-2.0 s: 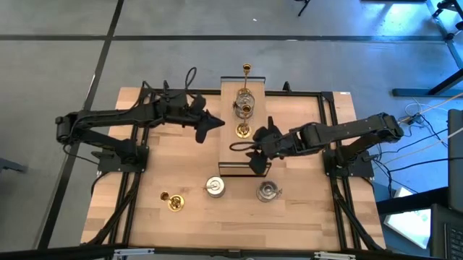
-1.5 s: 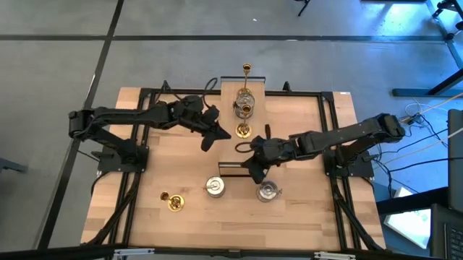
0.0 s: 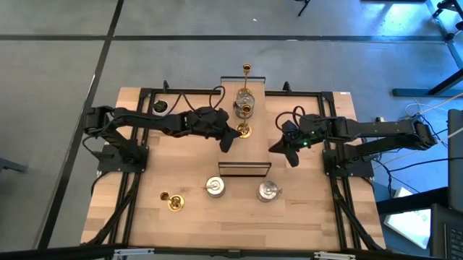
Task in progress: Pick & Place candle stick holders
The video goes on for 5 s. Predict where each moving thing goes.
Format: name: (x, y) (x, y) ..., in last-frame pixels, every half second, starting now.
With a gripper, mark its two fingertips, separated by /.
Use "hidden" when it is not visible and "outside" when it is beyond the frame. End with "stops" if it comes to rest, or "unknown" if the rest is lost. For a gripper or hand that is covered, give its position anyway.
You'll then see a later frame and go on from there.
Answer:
robot's left gripper: (242, 135)/(242, 135) (244, 132)/(244, 132) (245, 129)/(245, 129) (245, 127)/(245, 127) (248, 125)/(248, 125) (254, 126)/(254, 126) (250, 122)/(250, 122) (249, 136)/(249, 136) (241, 137)/(241, 137) (235, 153)/(235, 153) (232, 166)/(232, 166)
robot's right gripper: (269, 151)/(269, 151) (268, 150)/(268, 150) (268, 150)/(268, 150) (268, 150)/(268, 150) (268, 149)/(268, 149) (269, 149)/(269, 149) (269, 149)/(269, 149) (269, 151)/(269, 151) (269, 140)/(269, 140) (263, 152)/(263, 152) (261, 195)/(261, 195)

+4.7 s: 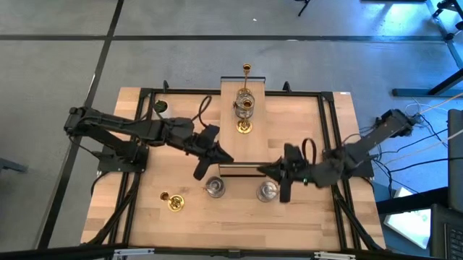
robot's left gripper: (233, 161)/(233, 161) (231, 166)/(231, 166) (232, 165)/(232, 165) (231, 166)/(231, 166) (229, 170)/(229, 170) (228, 171)/(228, 171) (228, 170)/(228, 170) (228, 171)/(228, 171) (226, 173)/(226, 174) stops
robot's right gripper: (258, 168)/(258, 168) (267, 212)/(267, 212) (283, 218)/(283, 218) (274, 205)/(274, 203) (272, 204)/(272, 195) (266, 204)/(273, 190) (264, 195)/(277, 183) (265, 196)/(278, 184) (267, 193)/(281, 182) (263, 196)/(275, 183) (245, 205)/(254, 194)

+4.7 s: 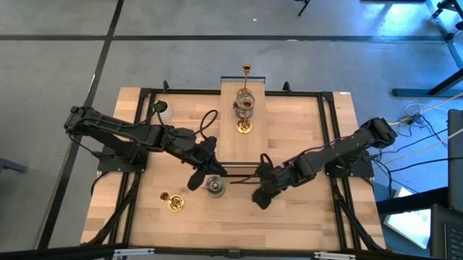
robot's right gripper: (253, 200)/(263, 188) (243, 214)/(249, 203) (259, 197)/(273, 186) (268, 197)/(286, 188) (262, 194)/(276, 180) (263, 198)/(275, 182) (264, 199)/(275, 183) (260, 201)/(271, 185) (257, 203)/(268, 187) (258, 203)/(268, 187) (261, 204)/(272, 187)

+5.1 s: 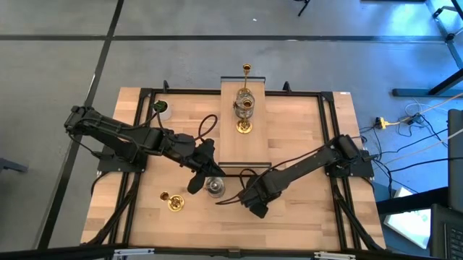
silver candle holder: hidden hidden hidden hidden hidden hidden (268, 199) hidden (294, 165) (290, 145) (288, 144)
robot's left gripper: (225, 175)/(225, 175) (225, 175)/(225, 175) (225, 175)/(225, 176) (225, 175)/(225, 175) (225, 175)/(225, 175) (225, 175)/(225, 175) (225, 176)/(225, 176) (223, 175)/(223, 175) (223, 161)/(223, 162) (209, 157)/(209, 157) (215, 154)/(215, 154)
robot's right gripper: (263, 205)/(273, 188) (260, 203)/(269, 186) (258, 204)/(267, 186) (260, 205)/(269, 189) (258, 205)/(268, 189) (257, 205)/(265, 190) (268, 211)/(276, 196) (287, 203)/(298, 189) (282, 175)/(295, 163) (272, 152)/(286, 142) (271, 151)/(285, 140)

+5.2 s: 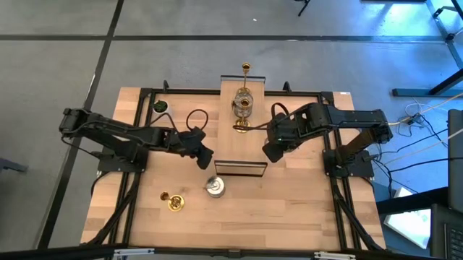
silver candle holder: (287, 144) (284, 144) (280, 145) (277, 145) (273, 145) (270, 146) (267, 146) (264, 146) stops
robot's right gripper: (271, 151)/(285, 140) (270, 150)/(285, 139) (266, 150)/(280, 139) (261, 153)/(276, 143) (258, 148)/(273, 140) (253, 153)/(268, 145) stops

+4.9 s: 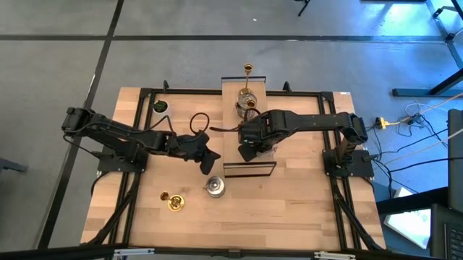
robot's right gripper: (251, 152)/(266, 143) (250, 154)/(266, 144) (252, 152)/(269, 141) (250, 143)/(267, 132) (249, 153)/(262, 137) (254, 174)/(262, 154) (251, 176)/(258, 156) (250, 176)/(258, 156) (249, 173)/(257, 153) (225, 144)/(236, 127) (208, 163)/(214, 153)

